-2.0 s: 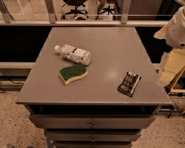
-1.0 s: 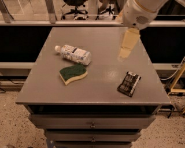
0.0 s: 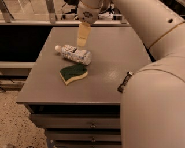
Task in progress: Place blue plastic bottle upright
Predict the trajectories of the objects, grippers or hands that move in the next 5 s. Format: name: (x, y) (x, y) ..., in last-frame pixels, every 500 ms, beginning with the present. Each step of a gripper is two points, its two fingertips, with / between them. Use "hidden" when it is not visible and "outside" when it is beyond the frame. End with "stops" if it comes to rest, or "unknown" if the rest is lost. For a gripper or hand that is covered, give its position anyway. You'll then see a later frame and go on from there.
clear plastic bottle with blue label: (74, 55) (74, 55) (74, 55) (74, 55) (74, 55) (74, 55) (73, 55) (73, 55) (76, 52) (79, 49) (80, 46)
robot gripper with yellow fingers: (80, 49)/(81, 19) (71, 50)/(79, 23) (63, 55)/(76, 31) (60, 61)/(74, 37) (58, 66)/(73, 42) (60, 65)/(70, 46) (62, 63)/(68, 49) (62, 61)/(68, 48) (64, 58)/(70, 46) (67, 55)/(72, 42) (67, 52)/(73, 40)

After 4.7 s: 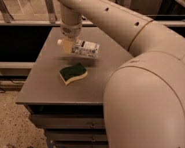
clear plastic bottle with blue label: (80, 47) (80, 46) (81, 44) (82, 41) (85, 38) (89, 34) (95, 30) (98, 28) (98, 29) (99, 30) (99, 30)
robot gripper with yellow fingers: (67, 53)/(73, 41) (67, 51)/(73, 39) (67, 48)/(73, 37) (68, 45)/(74, 35) (72, 41)/(77, 31) (76, 35)/(81, 25) (82, 30)/(87, 20) (86, 27)/(91, 17) (87, 27)/(92, 18) (91, 26)/(96, 18) (92, 25)/(97, 19)

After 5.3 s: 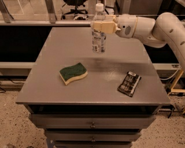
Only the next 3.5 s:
clear plastic bottle with blue label: (99, 30) (99, 34) (99, 36) (100, 38) (100, 40) (101, 41) (101, 42) (102, 42)
robot gripper with yellow fingers: (92, 25)/(97, 19) (92, 30)/(97, 22) (93, 33)/(98, 25) (93, 35)/(98, 27) (94, 37)/(99, 28) (96, 39)/(101, 28) (101, 43)/(106, 25) (113, 42)/(119, 21)

